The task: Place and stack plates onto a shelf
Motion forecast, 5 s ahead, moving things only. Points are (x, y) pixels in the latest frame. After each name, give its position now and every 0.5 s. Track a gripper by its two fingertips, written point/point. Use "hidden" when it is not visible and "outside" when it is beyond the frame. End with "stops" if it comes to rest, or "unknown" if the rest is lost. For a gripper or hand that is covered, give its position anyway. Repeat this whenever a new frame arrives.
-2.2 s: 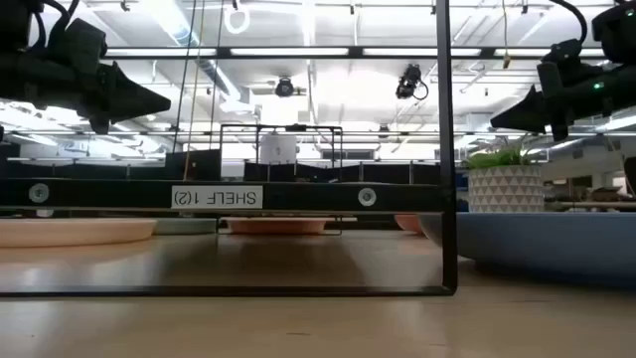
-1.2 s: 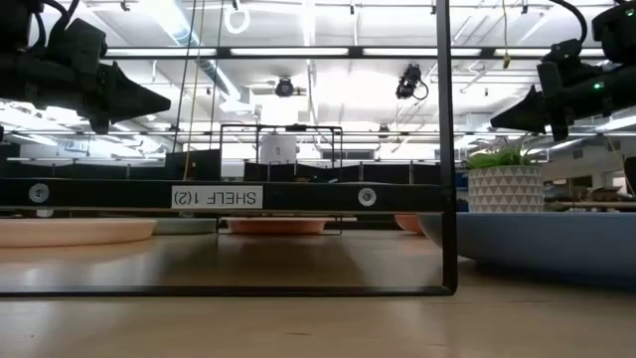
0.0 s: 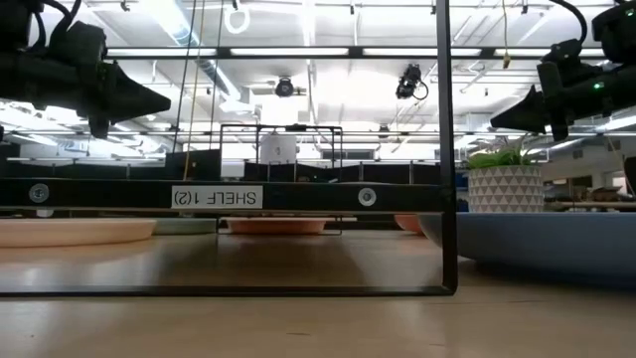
robot's left gripper: (169, 105)/(169, 103) (166, 101)/(167, 99) (166, 88)/(166, 84) (158, 86)/(159, 82) (147, 93)/(148, 89) (146, 18)/(146, 14) (152, 14)/(153, 10) (170, 2)/outside outside stops
robot's right gripper: (491, 123)/(492, 124) (491, 123)/(492, 124) (491, 121)/(491, 122) (493, 62)/(494, 63) (498, 58)/(498, 59) (497, 46)/(496, 48) (450, 60)/(450, 61) (430, 99)/(431, 100) (426, 151)/(431, 160) (432, 204)/(432, 203) (435, 222)/(436, 221)

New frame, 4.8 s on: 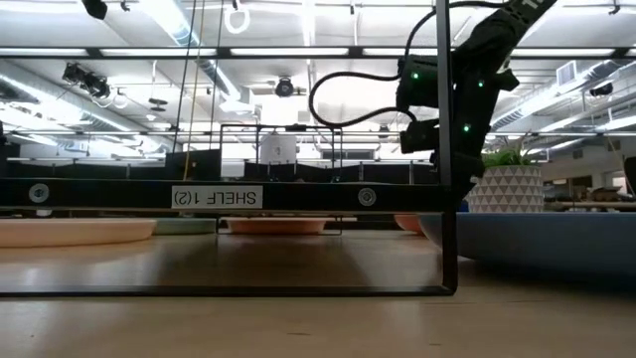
orange plate: (452, 221) (439, 221) (448, 211) (393, 199) (337, 187) (281, 175) (282, 179) stops
robot's right gripper: (436, 223)/(437, 221) (430, 220)/(430, 220) (441, 195)/(441, 195) (418, 116)/(418, 116) (346, 119)/(346, 119) (315, 170)/(315, 170) (317, 166)/(312, 167) (326, 126)/(320, 129) (402, 146)/(400, 148) (499, 176)/(504, 179) (507, 205)/(524, 210)

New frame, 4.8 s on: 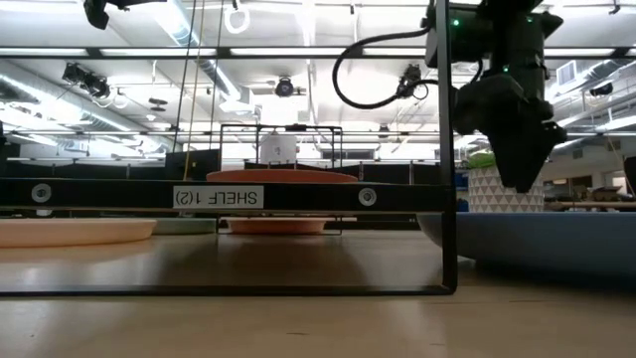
dark green plate: hidden hidden hidden hidden (459, 175) (383, 126) (337, 89) (315, 67) (289, 84) (277, 120) (283, 159)
robot's right gripper: (508, 188)/(522, 195) (526, 236)/(538, 235) (541, 240)/(543, 240) (501, 209)/(501, 209) (450, 156)/(450, 157) (409, 101)/(408, 101) (359, 58)/(358, 58) (345, 39)/(344, 40) (309, 21)/(308, 23) (304, 108)/(303, 109) (308, 121)/(305, 124)

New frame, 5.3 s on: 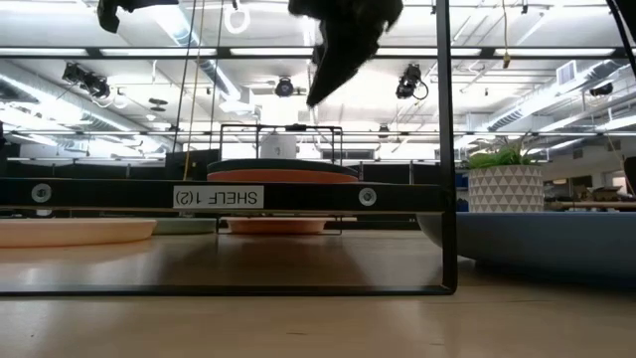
peach plate: (66, 232) (66, 232) (66, 232) (66, 232) (66, 232) (66, 232) (65, 229) (60, 216) (56, 203) (57, 189) (98, 150)
robot's left gripper: (180, 1)/outside (139, 63)/(141, 43) (108, 154)/(112, 145) (86, 198)/(96, 194) (72, 198)/(93, 191) (68, 200)/(86, 195) (68, 234)/(76, 238) (61, 250)/(62, 251) (64, 202)/(65, 202) (90, 154)/(91, 153) (127, 104)/(128, 102)
robot's right gripper: (313, 97)/(310, 102) (331, 45)/(332, 47) outside outside outside outside outside outside outside stops

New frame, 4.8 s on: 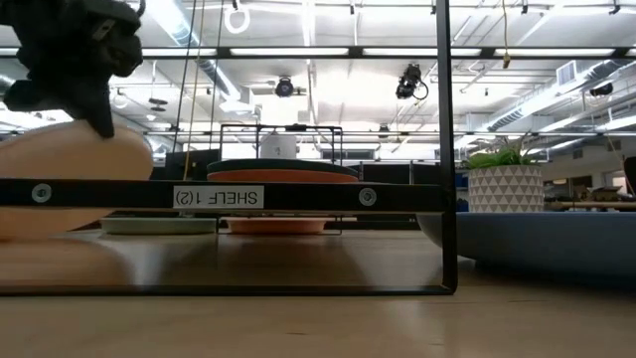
peach plate: (61, 181) (140, 114) (220, 46) (228, 23) (215, 68) (217, 127) (216, 149) (212, 160) (225, 161) stops
robot's left gripper: (108, 135)/(109, 134) (167, 50)/(167, 48) outside outside (46, 58)/(37, 57) (105, 119)/(90, 119) (116, 128)/(77, 124) (106, 165)/(70, 167) (137, 142)/(104, 143) (117, 77)/(90, 67) (149, 103)/(146, 101)

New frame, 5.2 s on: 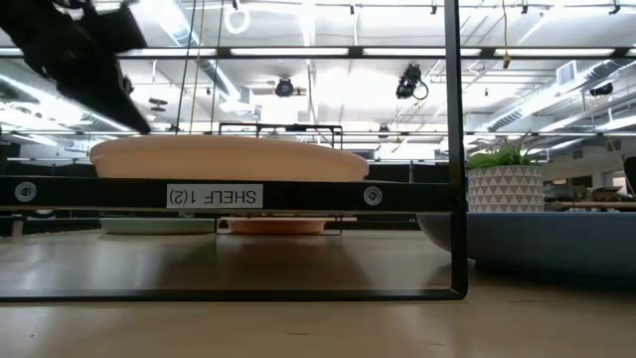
light green plate: (159, 225) (159, 225) (159, 225) (159, 225) (157, 225) (145, 215) (123, 198) (151, 131) (193, 50) (223, 14) (236, 44)
robot's left gripper: (150, 133)/(149, 132) (152, 183)/(152, 183) (156, 199)/(156, 201) (153, 208)/(153, 211) (146, 228)/(146, 231) (151, 222)/(151, 222) (160, 170)/(161, 169) (153, 42)/(152, 40) outside outside outside
robot's right gripper: outside outside outside outside outside outside outside outside (370, 5)/(373, 9) (375, 4)/(378, 7) outside/(407, 1)

